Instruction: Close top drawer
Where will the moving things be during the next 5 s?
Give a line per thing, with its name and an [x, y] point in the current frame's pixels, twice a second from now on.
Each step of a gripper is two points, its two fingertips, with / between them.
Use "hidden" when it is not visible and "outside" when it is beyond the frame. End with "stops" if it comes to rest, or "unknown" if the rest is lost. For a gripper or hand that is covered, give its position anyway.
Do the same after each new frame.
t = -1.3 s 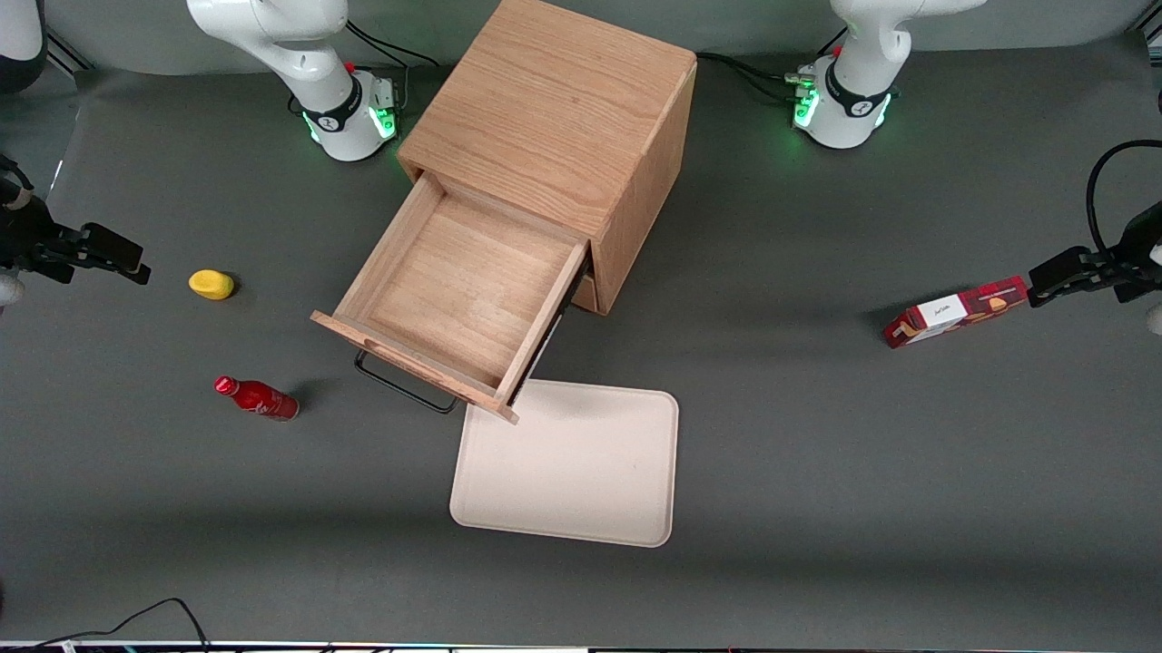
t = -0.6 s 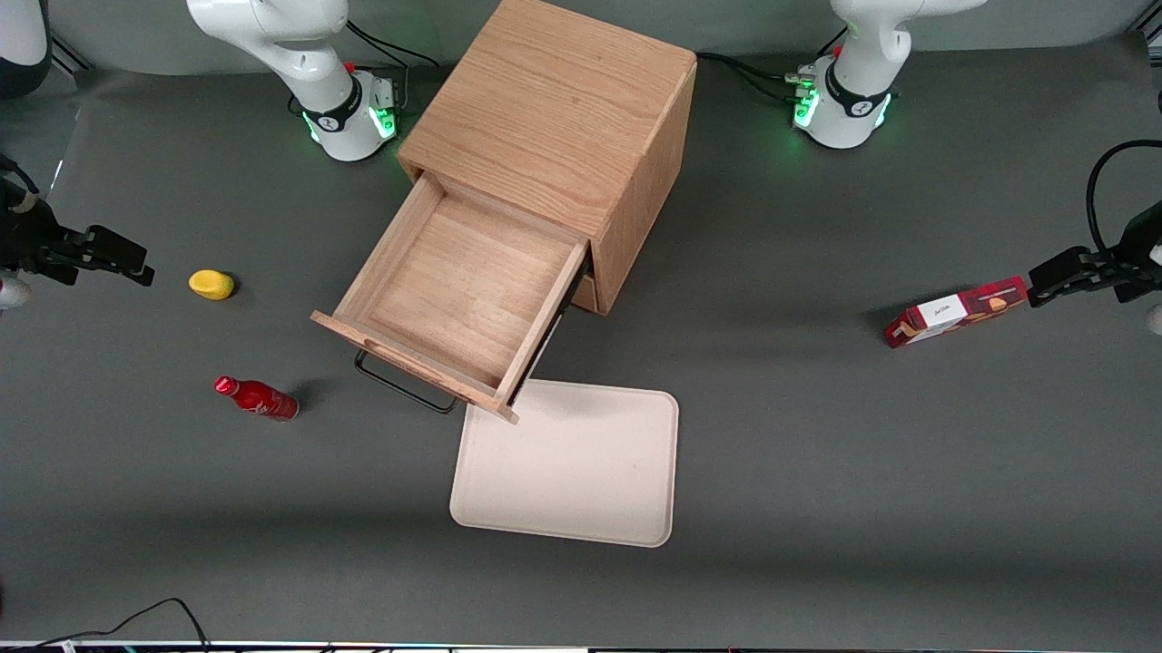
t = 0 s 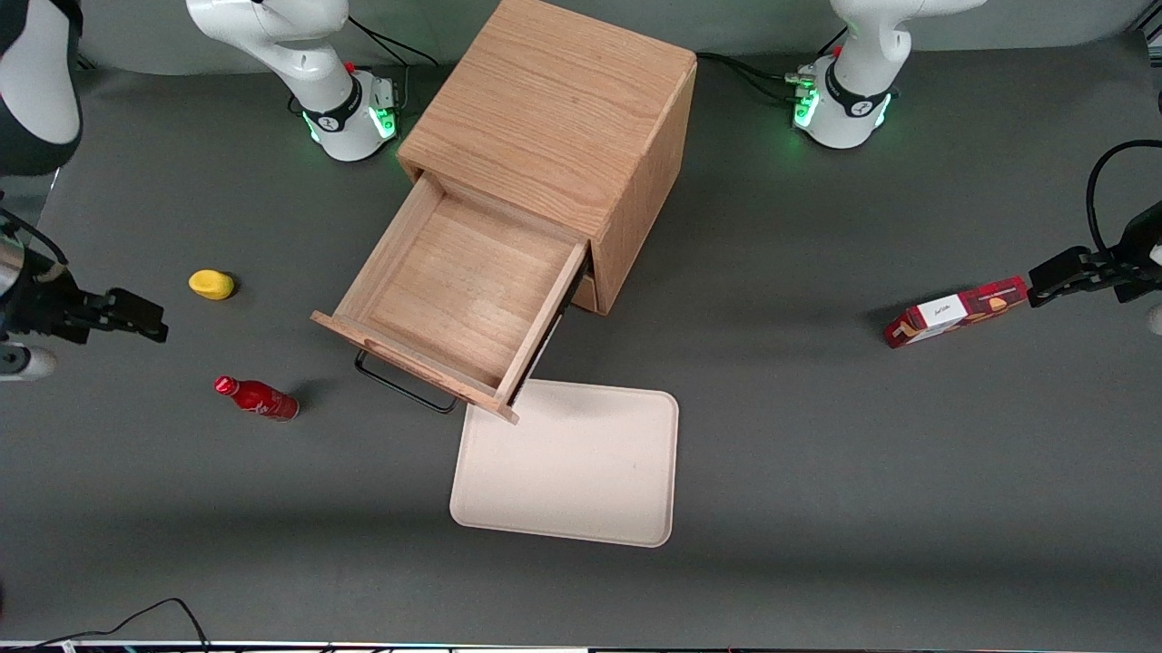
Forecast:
wooden top drawer: [461, 296] [461, 296] [461, 296] [461, 296] [461, 296] [462, 294] [466, 289] [470, 283] [477, 271] [487, 255] [498, 236]
gripper: [91, 337]/[164, 335] [143, 410]/[216, 399] [233, 442]/[296, 416] [309, 430]/[352, 385] [356, 426]/[391, 382] [366, 419]/[398, 376] [383, 416]/[412, 371] [392, 413]/[420, 366] [406, 401]/[432, 354] [419, 385]/[445, 337] [431, 363]/[457, 316]

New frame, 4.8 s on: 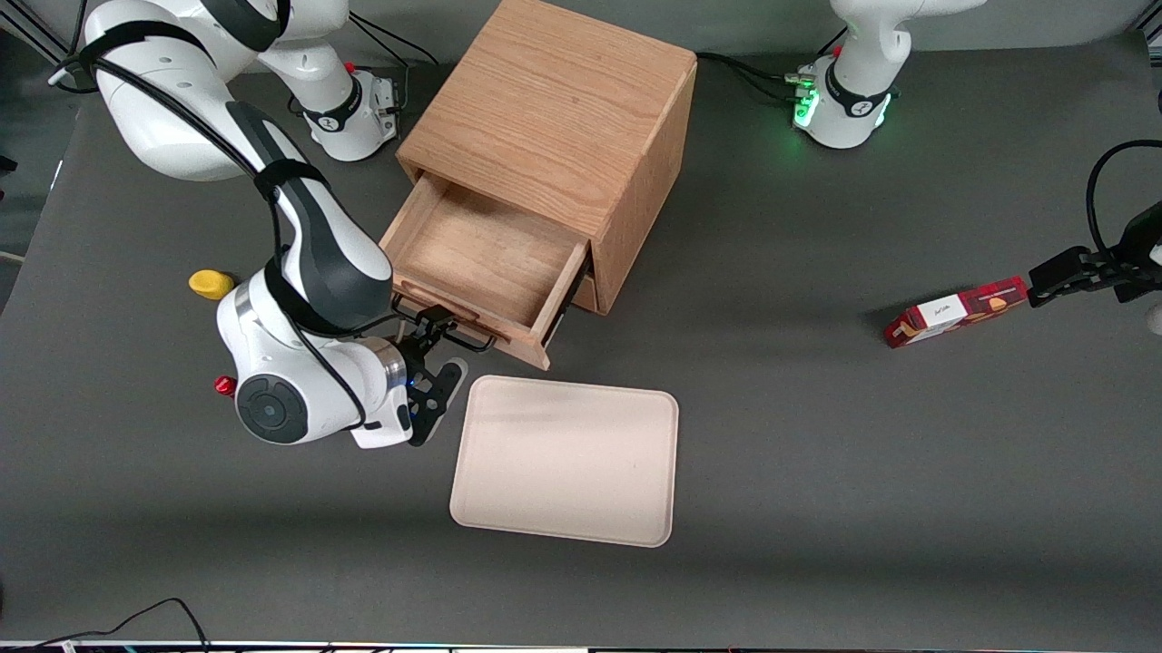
wooden top drawer: [494, 243] [504, 226] [515, 208] [523, 194] [528, 185] [533, 176] [537, 169] stops
gripper: [426, 372]/[452, 324] [439, 350]/[466, 303] [458, 330]/[485, 284] [461, 317]/[488, 271] [465, 304]/[492, 258] [469, 294]/[497, 249] [474, 285]/[503, 240] [478, 278]/[508, 233] [478, 278]/[509, 234] [473, 277]/[506, 233] [443, 287]/[485, 244]

